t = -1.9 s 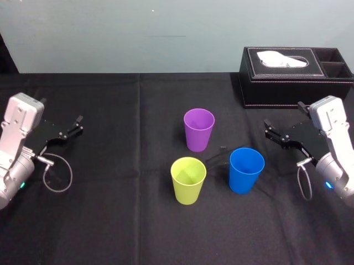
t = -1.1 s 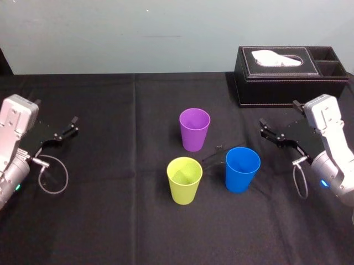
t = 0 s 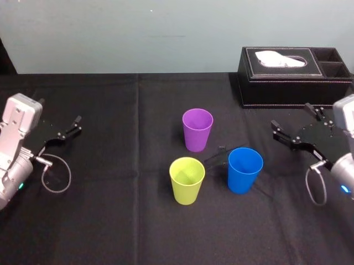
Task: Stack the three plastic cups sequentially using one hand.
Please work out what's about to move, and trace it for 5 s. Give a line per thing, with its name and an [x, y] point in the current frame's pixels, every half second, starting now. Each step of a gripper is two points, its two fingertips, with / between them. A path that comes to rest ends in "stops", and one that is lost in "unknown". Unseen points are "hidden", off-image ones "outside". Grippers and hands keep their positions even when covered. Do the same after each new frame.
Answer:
blue plastic cup: [244, 169] [246, 169] [246, 169] [246, 169] [246, 169] [246, 169] [246, 169] [247, 168] [240, 150] [232, 128] [224, 105]
robot's right gripper: [274, 122]/[305, 107] [279, 142]/[307, 125] [268, 175]/[290, 153] [254, 190]/[274, 168] [243, 186]/[263, 163] [233, 177]/[253, 154] [232, 176]/[252, 154] [235, 173]/[250, 156] [235, 172]/[250, 155] [237, 141]/[255, 125] [216, 108]/[233, 92]

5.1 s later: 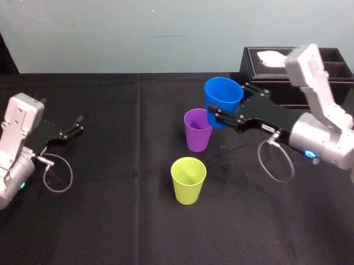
blue plastic cup: [223, 101] [202, 96] [201, 99] [200, 105] [200, 109] [200, 112] [198, 125] stops
robot's right gripper: [208, 106]/[226, 89] [189, 100]/[207, 83] [188, 103]/[205, 87] [188, 110]/[204, 94] [188, 113]/[205, 97] [188, 112]/[205, 96] [186, 115]/[208, 94] [186, 115]/[209, 94] [204, 130]/[227, 107] [212, 170]/[232, 144] [208, 193]/[225, 166]

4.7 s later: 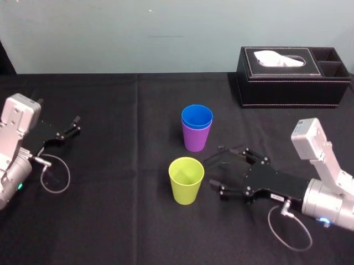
lime green plastic cup: [186, 179] [187, 179] [187, 179] [188, 179] [188, 179] [188, 180] [188, 180] [190, 166] [192, 148] [197, 128] [206, 103]
robot's right gripper: [211, 183]/[230, 155] [203, 197]/[221, 169] [192, 198]/[209, 170] [181, 193]/[197, 165] [175, 194]/[191, 165] [177, 189]/[189, 168] [177, 189]/[189, 168] [176, 189]/[188, 168] [176, 172]/[189, 149] [187, 130]/[201, 110] [195, 109]/[210, 92]

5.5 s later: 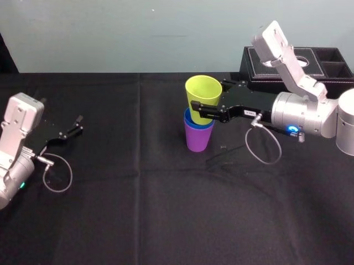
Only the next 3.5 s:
lime green plastic cup: [203, 99] [201, 100] [200, 101] [200, 109] [199, 121] stops
robot's right gripper: [191, 104]/[206, 88] [190, 104]/[205, 88] [189, 107]/[203, 92] [188, 108]/[205, 90] [187, 110]/[207, 89] [187, 110]/[207, 89] [212, 89]/[235, 70] [246, 86]/[272, 71]

